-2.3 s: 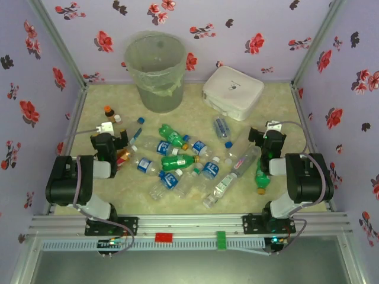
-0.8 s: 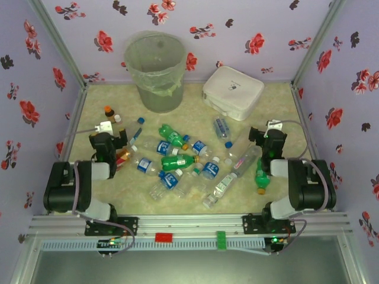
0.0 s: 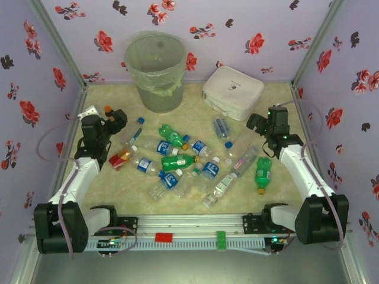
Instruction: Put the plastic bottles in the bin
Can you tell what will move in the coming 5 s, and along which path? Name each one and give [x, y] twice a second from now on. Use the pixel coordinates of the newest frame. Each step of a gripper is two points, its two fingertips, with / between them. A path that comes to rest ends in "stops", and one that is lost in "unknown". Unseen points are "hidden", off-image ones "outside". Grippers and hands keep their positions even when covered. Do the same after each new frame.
green bottle with yellow cap: [263, 175] [263, 175] [263, 175] [259, 170] [250, 159] [240, 148] [217, 136] [195, 126] [189, 125] [182, 124] [161, 64]
robot's left gripper: [102, 123]/[118, 111] [138, 142]/[153, 132] [148, 135]/[165, 127] [153, 132]/[170, 125] [155, 129]/[172, 122] [169, 125]/[185, 120] [188, 130]/[201, 132] [190, 133]/[203, 135] [194, 129]/[201, 130] [178, 127]/[187, 127] [148, 54]/[159, 53]
robot's right gripper: [255, 117]/[275, 126] [234, 135]/[255, 141] [240, 154]/[259, 160] [260, 161]/[274, 168] [259, 165]/[270, 170] [248, 138]/[257, 145] [205, 115]/[211, 121] [194, 116]/[200, 122] [193, 115]/[200, 122] [204, 105]/[219, 116] [216, 116]/[235, 126]

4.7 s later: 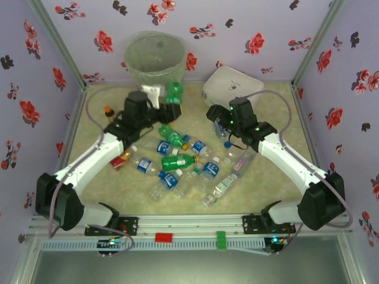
green bottle with yellow cap: [174, 102] [152, 39] [157, 53] hidden hidden hidden hidden hidden hidden hidden hidden
bottle with red and gold label: [122, 158] [122, 158] [122, 158] [122, 158] [122, 158] [122, 158] [123, 158] [125, 160] [124, 162] [123, 163] [119, 145]
robot's left gripper: [169, 104]/[179, 104] [147, 45]/[158, 44] [147, 59]/[163, 56] [135, 55]/[156, 52] [105, 114]/[127, 108] [106, 149]/[126, 141] [111, 152]/[130, 144] [114, 161]/[133, 152] [115, 164]/[131, 157] [117, 163]/[128, 158] [109, 153]/[120, 148]
robot's right gripper: [212, 109]/[229, 120] [217, 121]/[236, 130] [219, 121]/[238, 131] [220, 122]/[240, 131] [217, 122]/[236, 130] [213, 121]/[230, 129] stops

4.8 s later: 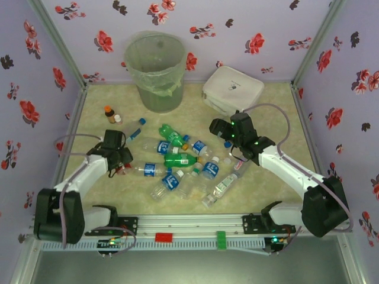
bottle with red and gold label: [121, 161] [115, 121] [133, 62] [151, 51] hidden hidden hidden hidden hidden hidden hidden
clear bottle with blue cap and striped label: [223, 131] [223, 131] [223, 131] [223, 131] [223, 131] [223, 131] [223, 131] [221, 132] [218, 135] [215, 139] [210, 140]
robot's left gripper: [113, 160]/[124, 155] [103, 121]/[116, 116] [123, 58]/[136, 55] [146, 44]/[158, 43] [147, 57]/[165, 54] [135, 57]/[157, 53] [129, 102]/[148, 96] [122, 126]/[141, 117] [129, 131]/[147, 123] [166, 139]/[185, 138] [187, 148]/[204, 151]
robot's right gripper: [215, 122]/[232, 130] [214, 122]/[232, 130] [214, 126]/[233, 133] [220, 129]/[240, 135] [224, 131]/[244, 138] [216, 122]/[237, 123] [211, 123]/[230, 120] [213, 124]/[226, 123] [213, 116]/[223, 116] [210, 120]/[218, 123] [202, 126]/[209, 130]

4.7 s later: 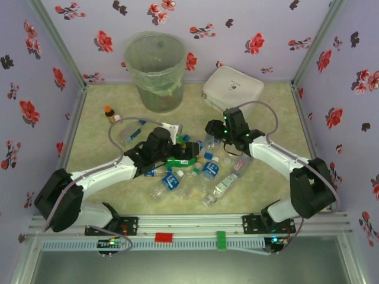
clear bottle with blue cap and striped label: [213, 140] [208, 139] [202, 138] [192, 127] [176, 99] [160, 58] [155, 48] hidden hidden hidden hidden
robot's left gripper: [180, 143]/[198, 144] [189, 147]/[205, 150] [196, 145]/[205, 147] [193, 139]/[201, 140] [173, 103]/[183, 104] [150, 54]/[162, 54] [151, 54]/[162, 53] [146, 60]/[164, 58] [137, 57]/[159, 55] [157, 113]/[173, 110] [162, 124]/[178, 119]
robot's right gripper: [208, 125]/[216, 129] [199, 126]/[206, 130] [196, 125]/[203, 130] [199, 110]/[215, 119] [223, 106]/[241, 116] [221, 119]/[239, 129] [221, 120]/[238, 129] [221, 119]/[239, 129] [233, 128]/[252, 137] [244, 134]/[263, 145] [237, 129]/[253, 138]

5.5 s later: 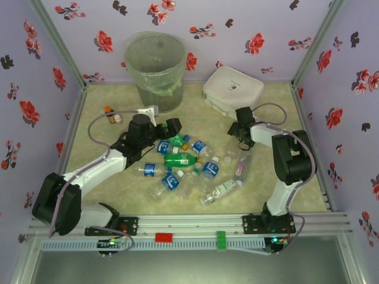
clear bottle with white cap: [236, 143] [230, 139] [225, 135] [219, 131] [217, 130] [214, 129] [205, 108] [187, 66] [166, 50] [157, 49] hidden
robot's left gripper: [162, 124]/[178, 119] [160, 125]/[177, 120] [175, 124]/[191, 123] [201, 129]/[214, 130] [211, 134]/[220, 134] [214, 133]/[220, 132] [203, 124]/[210, 123] [178, 65]/[187, 67] [151, 36]/[162, 38] [149, 56]/[160, 57] [142, 54]/[163, 56]
robot's right gripper: [235, 130]/[249, 137] [237, 127]/[245, 133] [233, 108]/[241, 114] [217, 108]/[225, 113] [213, 110]/[221, 114] [213, 107]/[225, 114] [230, 97]/[248, 108] [232, 121]/[251, 131] [231, 127]/[249, 136] [232, 125]/[251, 134] [235, 128]/[254, 137]

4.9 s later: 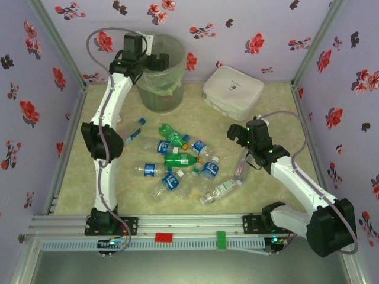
clear bottle with pink label: [243, 165] [243, 165] [243, 165] [243, 165] [243, 164] [240, 149] [223, 135] [217, 131] [215, 129] [213, 128] [205, 110]
robot's left gripper: [143, 55]/[164, 57] [147, 67]/[169, 68] [170, 116]/[186, 116] [184, 136]/[200, 134] [185, 132]/[201, 130] [191, 126]/[206, 125] [202, 131]/[215, 131] [210, 137]/[220, 137] [212, 137]/[220, 137] [213, 135]/[218, 135] [202, 123]/[208, 124]
robot's right gripper: [234, 127]/[253, 136] [238, 138]/[258, 147] [237, 148]/[256, 158] [237, 151]/[253, 161] [241, 155]/[251, 161] [241, 132]/[249, 138] [222, 118]/[229, 123] [213, 115]/[220, 119] [210, 113]/[217, 118] [208, 111]/[223, 120] [224, 111]/[241, 120]

